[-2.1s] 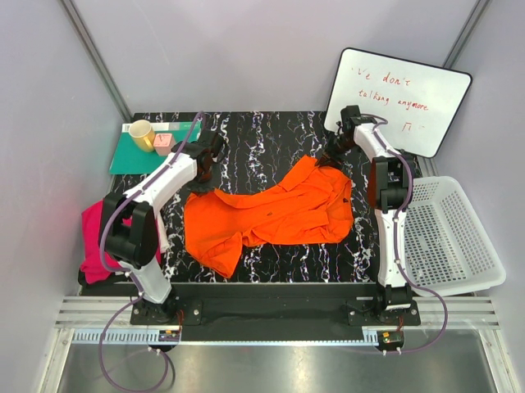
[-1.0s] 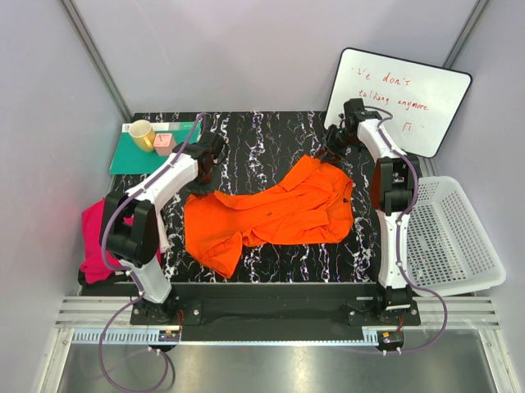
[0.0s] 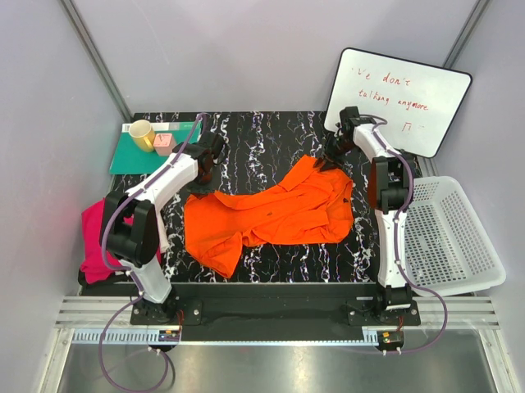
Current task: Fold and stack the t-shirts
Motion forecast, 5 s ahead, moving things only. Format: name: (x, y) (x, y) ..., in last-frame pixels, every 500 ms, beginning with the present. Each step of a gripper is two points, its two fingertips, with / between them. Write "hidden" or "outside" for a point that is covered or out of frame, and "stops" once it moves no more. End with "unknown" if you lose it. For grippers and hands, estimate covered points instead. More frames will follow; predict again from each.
orange t-shirt: (267, 214) (267, 214) (267, 214) (267, 214) (267, 207) (258, 197) (258, 190) stops
robot's left gripper: (200, 196)/(200, 196) (200, 196)/(200, 196) (200, 196)/(200, 196) (200, 196)/(200, 196) (198, 178)/(198, 178) (176, 153)/(176, 153) (163, 147)/(163, 147) (132, 140)/(132, 140) (174, 109)/(174, 109) (183, 133)/(183, 133) (178, 154)/(178, 154)
robot's right gripper: (315, 167)/(320, 170) (314, 166)/(319, 169) (314, 161)/(319, 164) (315, 163)/(315, 163) (326, 142)/(326, 142) (344, 128)/(344, 128) (369, 112)/(369, 112) (407, 124)/(407, 124) (360, 88)/(360, 88) (329, 118)/(329, 118) (329, 127)/(329, 127)

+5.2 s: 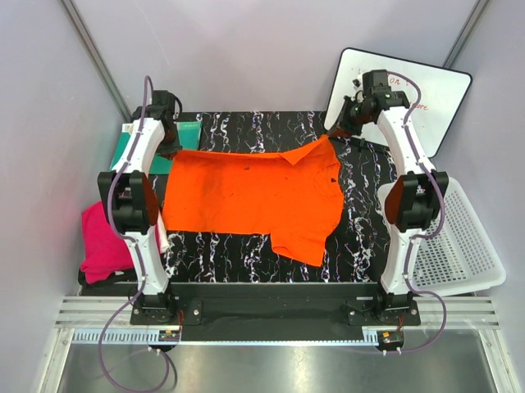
robot's left gripper: (171, 158)/(171, 158) (155, 177)/(181, 175) (146, 163)/(173, 160) (170, 175)/(170, 175) (190, 174)/(190, 174) (191, 175)/(191, 175) (188, 171)/(194, 170) (163, 152)/(192, 145) (168, 219)/(195, 210) (168, 218)/(195, 210) (164, 218)/(191, 210)
robot's right gripper: (329, 135)/(329, 135) (331, 186)/(331, 186) (323, 193)/(339, 200) (322, 169)/(322, 169) (314, 171)/(314, 171) (319, 164)/(319, 164) (322, 151)/(322, 151) (324, 142)/(351, 146) (325, 239)/(347, 248) (317, 249)/(333, 256) (312, 248)/(313, 248)

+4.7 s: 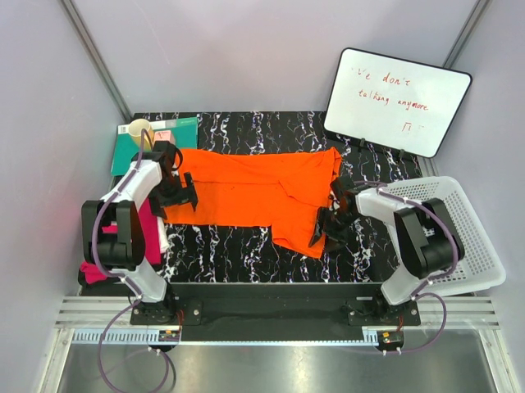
orange t-shirt: (258, 194) (257, 194) (259, 193) (262, 195) (263, 196) (263, 196) (263, 189) (262, 181) stops
robot's left gripper: (167, 217)/(193, 209) (162, 215)/(188, 208) (166, 219)/(187, 214) (173, 221)/(186, 218) (176, 232)/(186, 230) (182, 229)/(182, 229) (181, 197)/(181, 197) (174, 196)/(199, 189) (171, 190)/(197, 185) (169, 188)/(196, 184) (170, 185)/(197, 182)
robot's right gripper: (311, 246)/(323, 251) (316, 246)/(316, 246) (332, 243)/(332, 243) (341, 234)/(341, 234) (340, 232)/(340, 232) (337, 227)/(337, 227) (334, 192)/(334, 192) (321, 184)/(321, 184) (319, 159)/(319, 159) (317, 145)/(329, 158) (318, 184)/(329, 194)

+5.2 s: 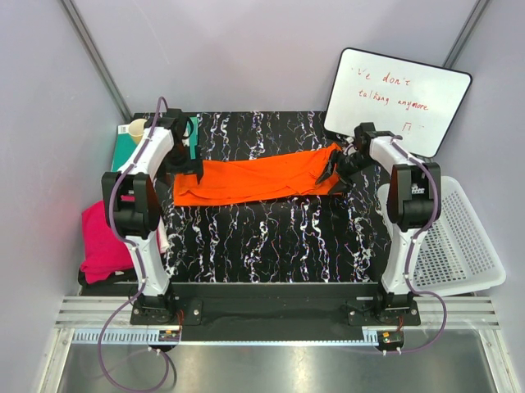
orange t-shirt: (262, 178) (262, 178) (262, 178) (263, 177) (263, 178) (262, 178) (262, 178) (257, 190) (250, 204) stops
robot's left gripper: (171, 185)/(198, 182) (171, 186)/(198, 183) (171, 188)/(198, 185) (171, 190)/(198, 187) (172, 186)/(199, 183) (200, 172)/(200, 172) (201, 180)/(201, 180) (199, 206)/(199, 206) (245, 247)/(245, 247) (249, 225)/(259, 227) (249, 248)/(269, 254)
robot's right gripper: (317, 184)/(328, 193) (316, 177)/(325, 183) (318, 181)/(318, 181) (308, 141)/(311, 144) (294, 146)/(304, 158) (299, 179)/(299, 179) (311, 186)/(311, 186) (303, 169)/(303, 169) (276, 158)/(276, 158) (277, 153)/(278, 153) (308, 154)/(311, 154)

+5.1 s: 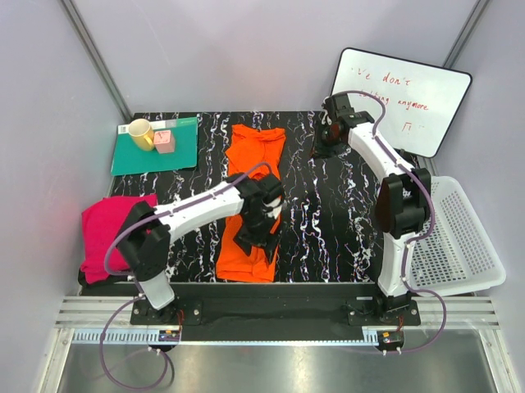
robot's left gripper: (250, 254)/(271, 261) (251, 268)/(266, 275) (259, 270)/(259, 270) (247, 267)/(254, 269) (226, 255)/(255, 261) (202, 222)/(231, 221) (202, 215)/(231, 215) (199, 214)/(227, 214) (198, 215)/(226, 215) (197, 222)/(225, 222) (198, 230)/(226, 230)
robot's right gripper: (310, 157)/(313, 157) (314, 159)/(317, 160) (312, 161)/(315, 161) (309, 168)/(312, 168) (301, 192)/(301, 192) (277, 209)/(277, 209) (276, 218)/(276, 218) (272, 217)/(272, 217) (271, 218)/(271, 218) (253, 211)/(253, 211) (249, 217)/(249, 217)

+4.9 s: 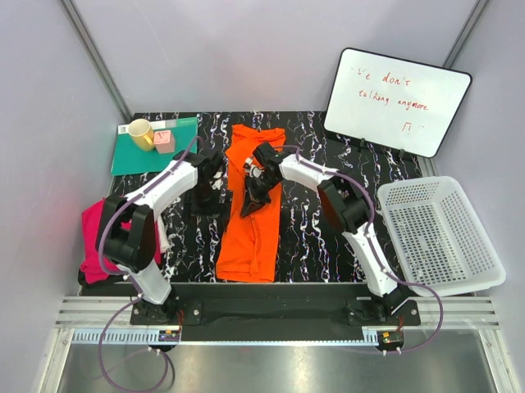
orange t-shirt: (252, 203) (252, 203) (252, 203) (252, 203) (252, 203) (252, 203) (252, 203) (252, 203) (252, 200) (252, 190) (253, 176)
robot's left gripper: (197, 229)/(225, 230) (198, 230)/(226, 231) (197, 230)/(225, 231) (197, 232)/(224, 234) (199, 239)/(226, 240) (204, 254)/(229, 250) (213, 268)/(233, 261) (223, 273)/(224, 273) (224, 265)/(224, 265) (227, 237)/(227, 237) (232, 200)/(232, 200)
robot's right gripper: (243, 216)/(243, 216) (265, 206)/(265, 206) (270, 227)/(270, 227) (250, 232)/(250, 232) (273, 236)/(278, 238) (278, 247)/(296, 253) (266, 260)/(281, 267) (264, 276)/(271, 278) (268, 277)/(268, 277) (268, 254)/(268, 254) (274, 196)/(274, 196)

